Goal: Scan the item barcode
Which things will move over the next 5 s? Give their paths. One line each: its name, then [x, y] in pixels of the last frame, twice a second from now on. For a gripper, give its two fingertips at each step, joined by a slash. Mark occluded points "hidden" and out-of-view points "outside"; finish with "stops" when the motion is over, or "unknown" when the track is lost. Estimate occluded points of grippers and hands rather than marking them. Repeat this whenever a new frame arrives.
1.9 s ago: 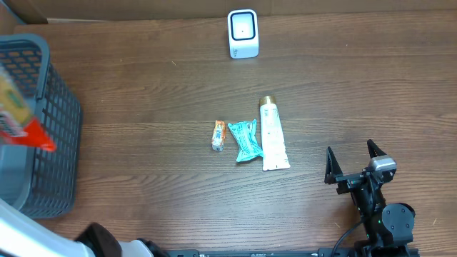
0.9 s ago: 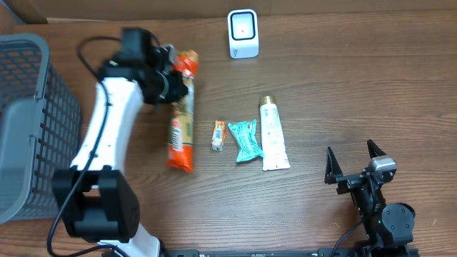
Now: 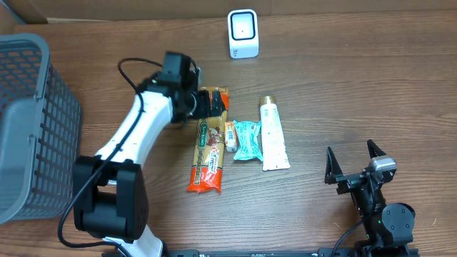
left gripper: [223, 99]/[221, 111] [174, 67]/[169, 87] [106, 84]/[104, 106] stops
right gripper: [329, 147]/[370, 140] [329, 147]/[370, 140] [329, 147]/[370, 140] [329, 147]/[370, 140] [329, 147]/[370, 140] [329, 147]/[370, 140] [329, 147]/[370, 140] [329, 148]/[371, 139] [326, 148]/[367, 136] [309, 141]/[345, 127] [291, 116]/[302, 116]

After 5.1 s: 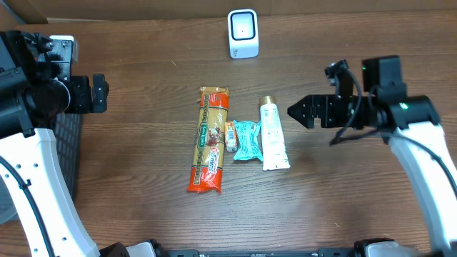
white tube with gold cap: [273, 133] [273, 133] [273, 133] [272, 133] [278, 120] [274, 102] [268, 101] [281, 41] hidden hidden [258, 27]
right gripper: [288, 111]/[293, 114] [278, 121]/[286, 124] [273, 129]/[280, 130] [271, 132]/[277, 133] [276, 120]/[279, 121] [272, 104]/[276, 106] [267, 102]/[271, 104] [278, 49]/[281, 52] [244, 4]/[248, 6] [247, 13]/[250, 15] [249, 21]/[252, 24]

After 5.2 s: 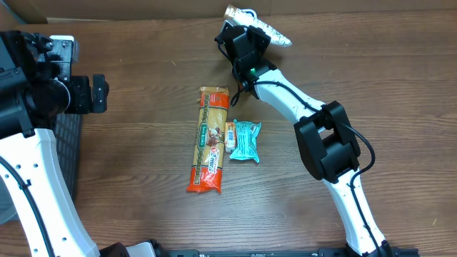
white tube with gold cap: [258, 27] [259, 29] [290, 29] [335, 57] [360, 87] [373, 103] [386, 119] [391, 125] stops
right gripper: [250, 24]/[253, 27] [251, 25]/[254, 28] [286, 31]/[290, 35] [335, 59]/[339, 62] [359, 79]/[363, 84] [368, 83]/[375, 91] [378, 87]/[386, 98] [342, 102]/[353, 112] [275, 124]/[289, 131] [238, 140]/[252, 144] [247, 142]/[259, 145]

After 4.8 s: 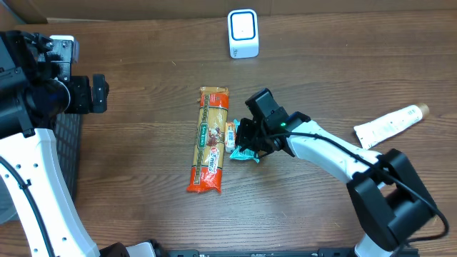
teal packet: [246, 141] [265, 144] [268, 143] [270, 139] [270, 135] [271, 134] [269, 138] [266, 143] [268, 112] [272, 75] [274, 54]
right gripper: [239, 143]/[251, 146] [260, 140]/[271, 144] [247, 150]/[265, 150] [256, 150]/[277, 150] [279, 126]/[296, 131] [274, 110]/[288, 118] [273, 124]/[282, 128] [271, 135]/[276, 138] [277, 106]/[281, 109] [284, 71]/[287, 74] [284, 53]/[287, 56]

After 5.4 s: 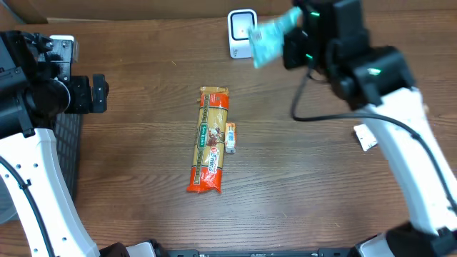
teal packet: [275, 37] hidden [248, 9] [248, 10] [248, 11] [247, 11] [263, 17] [297, 42] [343, 87] [361, 106] [360, 107]
right gripper: [284, 39]/[287, 42] [250, 0]/[254, 1] [249, 6]/[253, 7] [248, 7]/[252, 8] [248, 8]/[251, 9] [248, 8]/[251, 9] [265, 16]/[268, 19] [300, 42]/[304, 46] [344, 86]/[348, 90] [346, 100]/[351, 105] [319, 95]/[327, 102]

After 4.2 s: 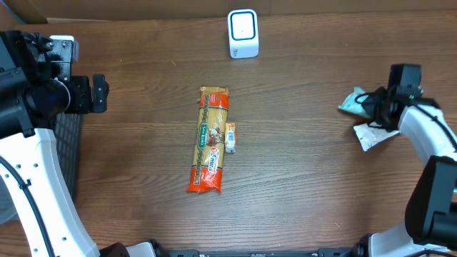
small orange tissue pack: [230, 137] [230, 137] [230, 137] [230, 137] [230, 137] [230, 137] [232, 139] [237, 140] [257, 136] [273, 132] [273, 132]
right gripper: [362, 103]/[366, 108] [335, 98]/[342, 104] [308, 94]/[317, 100] [281, 94]/[292, 101] [253, 114]/[265, 118] [224, 133]/[238, 136] [227, 137]/[239, 139] [231, 139]/[241, 141] [237, 135]/[253, 137] [246, 127]/[267, 130] [271, 106]/[296, 110]

